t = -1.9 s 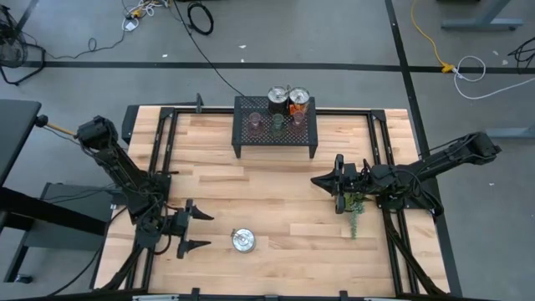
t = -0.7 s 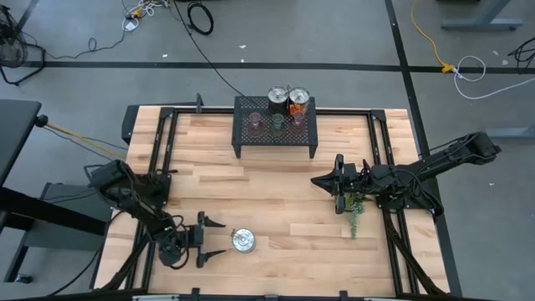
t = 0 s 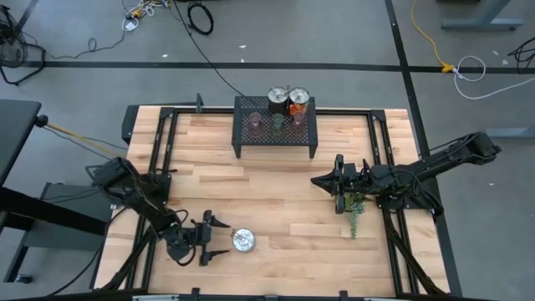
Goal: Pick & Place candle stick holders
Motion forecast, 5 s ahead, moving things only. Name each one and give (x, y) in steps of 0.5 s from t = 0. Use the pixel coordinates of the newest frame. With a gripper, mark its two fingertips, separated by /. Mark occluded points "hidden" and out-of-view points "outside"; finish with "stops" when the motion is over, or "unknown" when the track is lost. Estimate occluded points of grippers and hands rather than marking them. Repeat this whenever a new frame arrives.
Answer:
glass holder with silver top: (243, 240) (243, 240) (244, 240) (244, 240) (245, 238) (245, 236) (246, 235) (246, 235) (246, 235) (245, 232) (245, 205)
robot's left gripper: (231, 228)/(230, 251) (233, 225)/(232, 249) (233, 224)/(233, 247) (237, 228)/(238, 251) (244, 228)/(249, 250) (248, 224)/(253, 246) (249, 224)/(254, 246) (249, 224)/(254, 246) (249, 225)/(253, 245) (249, 221)/(255, 242) (246, 192)/(254, 213)

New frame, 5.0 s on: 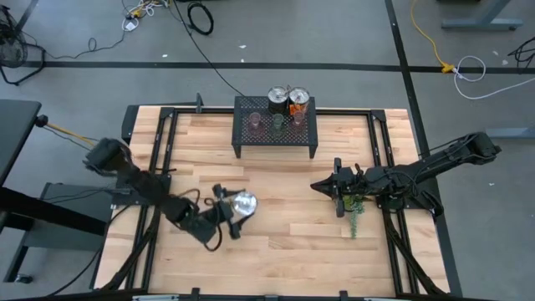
glass holder with silver top: (245, 205) (243, 168) (239, 141) (234, 124) (232, 110) (235, 103) (238, 101) (240, 97) (242, 95) (250, 98) (252, 101)
robot's left gripper: (246, 192)/(254, 213) (239, 155)/(250, 173) (236, 135)/(249, 150) (228, 118)/(243, 131) (225, 103)/(240, 114) (232, 98)/(245, 108) (236, 95)/(247, 106) (240, 89)/(251, 102) (241, 92)/(250, 104) (252, 94)/(259, 107) (252, 97)/(259, 110)

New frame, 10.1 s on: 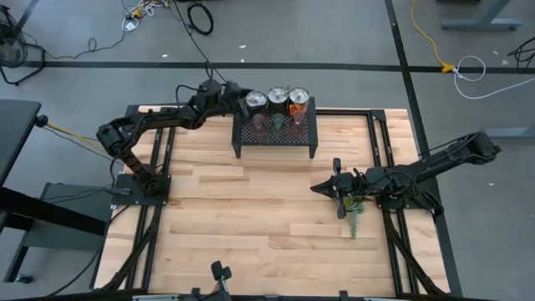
robot's left gripper: (255, 92)/(263, 106) (252, 88)/(256, 105) (245, 139)/(243, 160) (231, 162)/(233, 182) (229, 173)/(229, 195) (229, 173)/(228, 195) (222, 166)/(220, 189) (215, 165)/(213, 187) (197, 152)/(191, 176) stops
robot's right gripper: (310, 189)/(310, 189) (310, 182)/(310, 181) (316, 144)/(317, 143) (319, 139)/(319, 138) (318, 143)/(318, 143) (321, 141)/(321, 141) (335, 154)/(335, 154) (339, 161)/(339, 161) (339, 167)/(339, 166) (336, 177)/(336, 177) (335, 180)/(335, 180)

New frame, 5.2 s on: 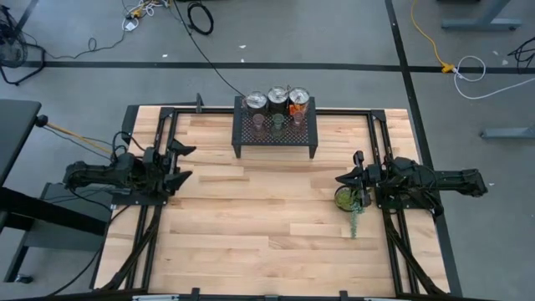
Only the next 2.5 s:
robot's left gripper: (196, 149)/(192, 172) (211, 174)/(205, 198) stops

